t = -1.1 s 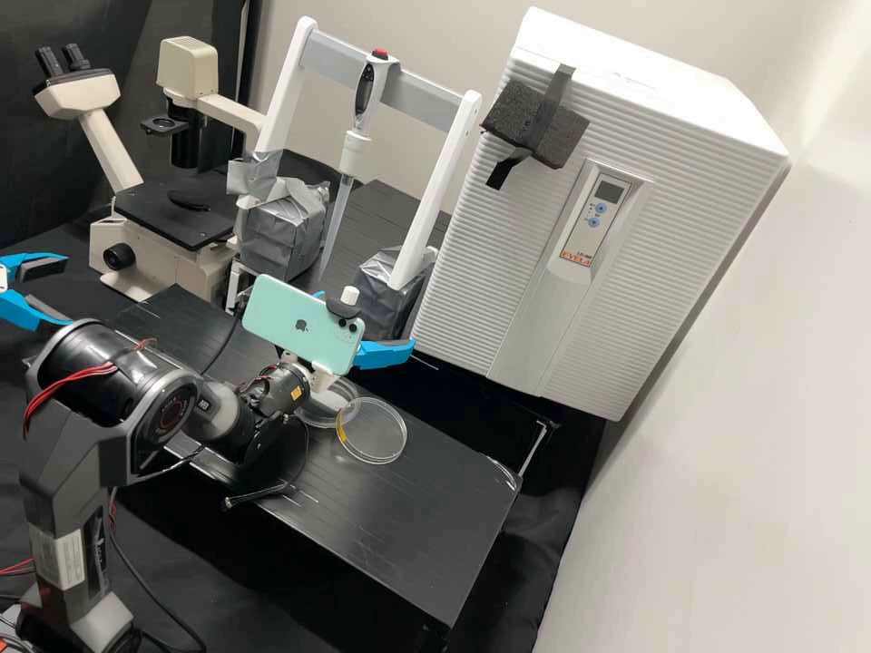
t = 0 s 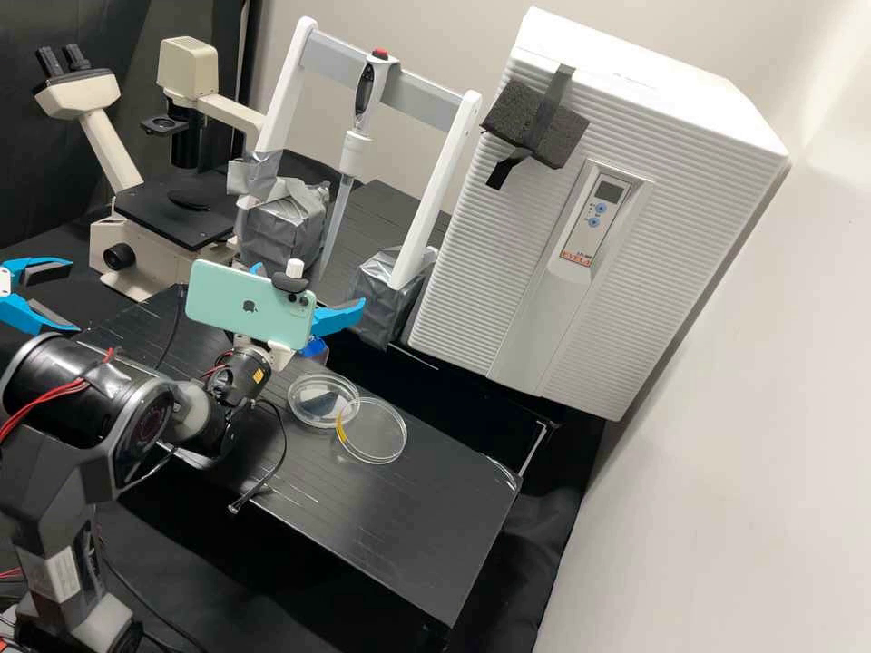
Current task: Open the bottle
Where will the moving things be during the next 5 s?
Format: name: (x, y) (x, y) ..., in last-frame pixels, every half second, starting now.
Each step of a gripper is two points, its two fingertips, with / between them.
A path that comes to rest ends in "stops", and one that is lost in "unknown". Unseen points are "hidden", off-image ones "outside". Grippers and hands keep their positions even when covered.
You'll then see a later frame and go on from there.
blue bottle cap: hidden hidden hidden hidden hidden hidden (305, 321) (305, 320) (305, 317) (302, 298) (269, 310)
robot's left gripper: (58, 327)/(53, 263) (63, 328)/(61, 265) (63, 328)/(61, 265) (62, 327)/(59, 264) (63, 329)/(59, 266) (64, 325)/(58, 264) (65, 325)/(58, 263) (67, 320)/(60, 258) (65, 317)/(55, 255) (64, 313)/(51, 252) (64, 300)/(40, 235)
robot's right gripper: (366, 307)/(248, 265) (354, 338)/(238, 294) (324, 318)/(294, 306) (328, 317)/(298, 305) (320, 311)/(290, 299) (321, 311)/(291, 300) (327, 296)/(295, 284) (282, 311)/(247, 302) (269, 338)/(234, 328) (316, 355)/(187, 322) (332, 345)/(203, 296)

